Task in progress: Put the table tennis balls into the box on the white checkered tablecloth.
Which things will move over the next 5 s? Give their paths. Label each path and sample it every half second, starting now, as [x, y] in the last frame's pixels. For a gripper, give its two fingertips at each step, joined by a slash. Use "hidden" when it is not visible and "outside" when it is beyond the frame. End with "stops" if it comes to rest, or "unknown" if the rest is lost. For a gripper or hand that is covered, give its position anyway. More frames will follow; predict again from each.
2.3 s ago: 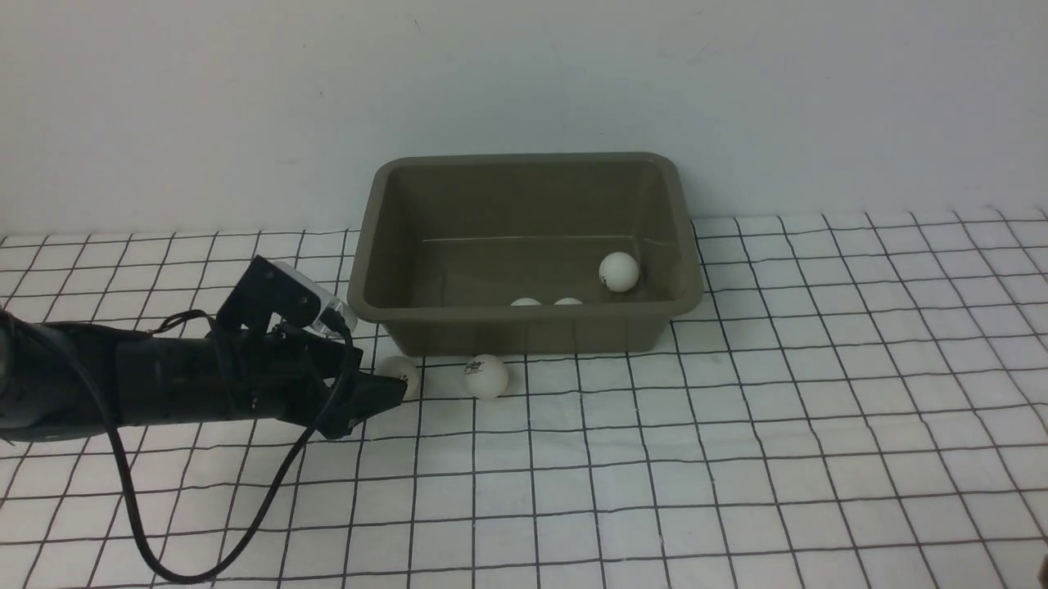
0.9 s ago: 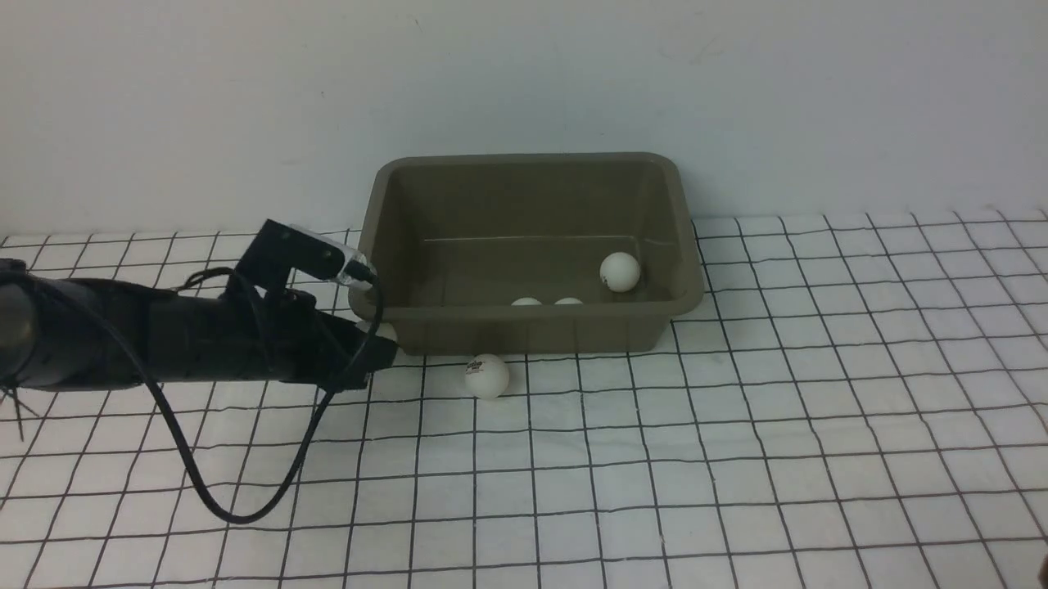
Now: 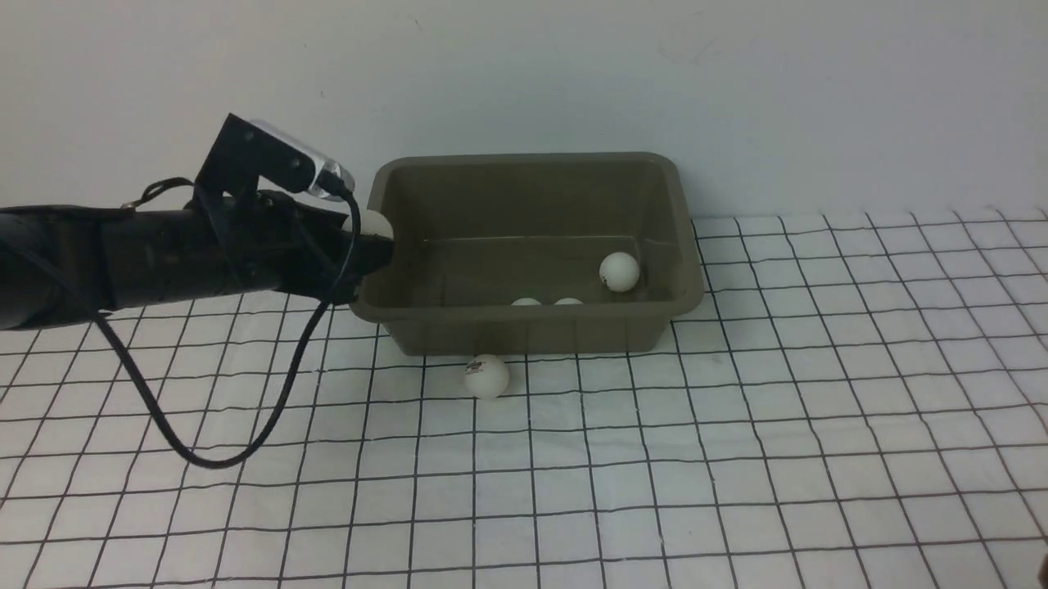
white table tennis ball: [372, 231] [415, 264] [457, 297] [481, 320] [475, 319] hidden [475, 319] [475, 319] [475, 319] [475, 319] hidden
robot's left gripper: [397, 249]/[423, 265] [316, 271]/[346, 289] [382, 405]/[411, 427] [459, 407]/[487, 428] [511, 401]/[536, 424] [485, 309]/[509, 338] [325, 286]/[361, 305] [517, 342]/[534, 384] [388, 434]/[423, 443] [399, 396]/[449, 410] [482, 390]/[524, 413]

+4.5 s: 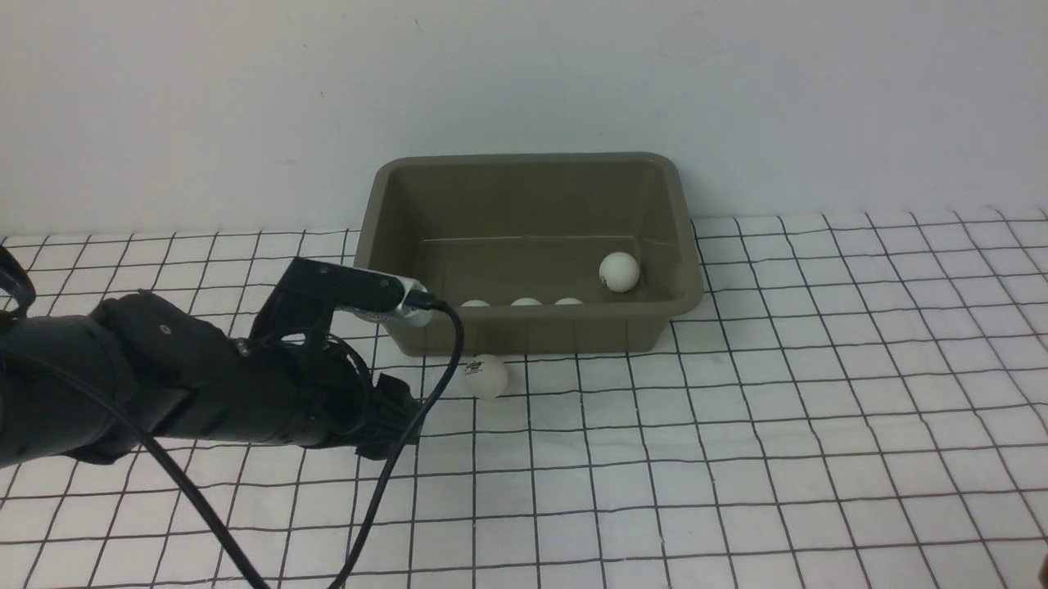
robot's left gripper: [399, 396]/[449, 410] [482, 390]/[524, 413] [490, 383]/[528, 417] [494, 337]/[540, 358] [500, 503]/[540, 520] [327, 363]/[375, 388] [332, 255]/[384, 282] [331, 303]/[384, 333] [402, 378]/[447, 403] [426, 420]/[466, 445] [449, 389]/[489, 410]

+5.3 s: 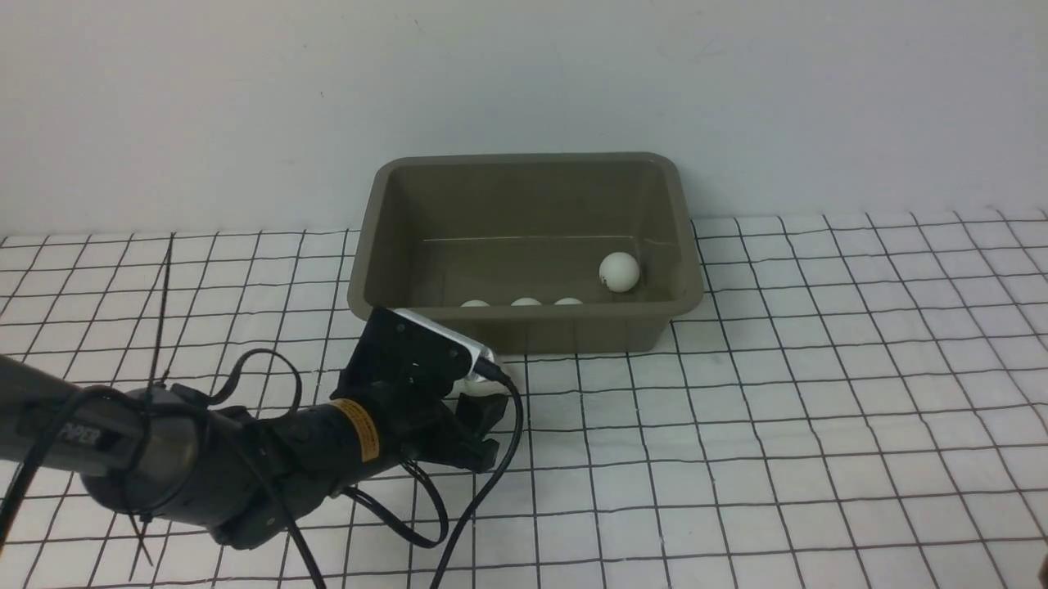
white table tennis ball with logo: [486, 376] [490, 375] [491, 373] [479, 362] [450, 340] [456, 321] [471, 303] [487, 285] hidden hidden [518, 288]
robot's left gripper: [462, 394]/[503, 415] [478, 381]/[519, 395] [482, 377]/[515, 383] [476, 423]/[509, 435] [436, 413]/[473, 430] [466, 199]/[506, 214] [456, 225]/[500, 242] [443, 83]/[496, 116] [416, 93]/[466, 110] [615, 350]/[646, 346] [448, 158]/[492, 174]

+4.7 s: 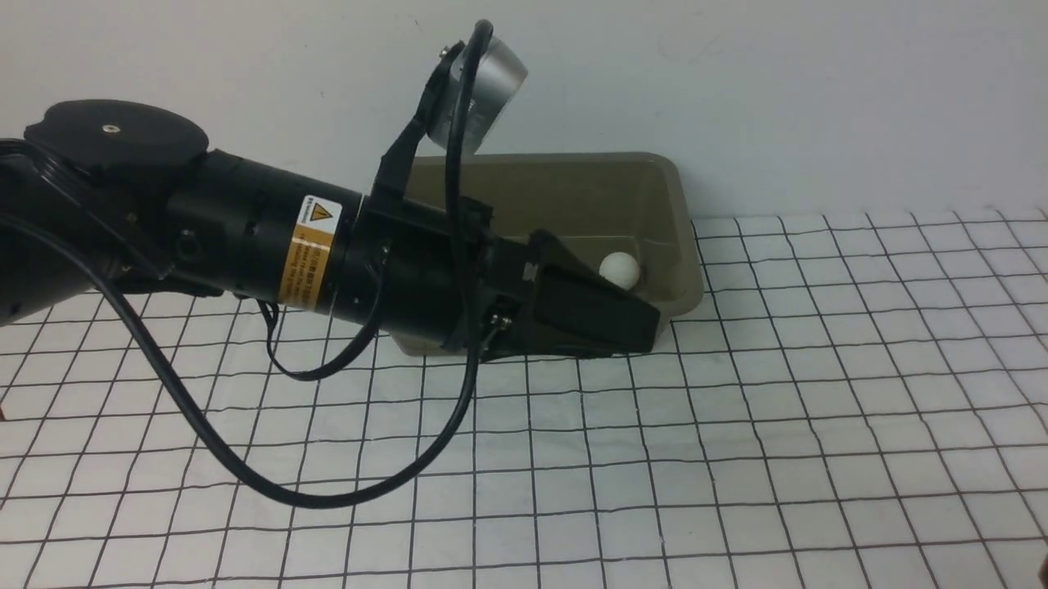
robot's left gripper: [613, 354]/[644, 347] [333, 101]/[384, 120] [177, 451]/[212, 472] [343, 255]/[373, 277] [368, 138]/[405, 142] [298, 64]/[338, 81] [11, 214]/[78, 246] [16, 425]/[89, 465] outside outside outside

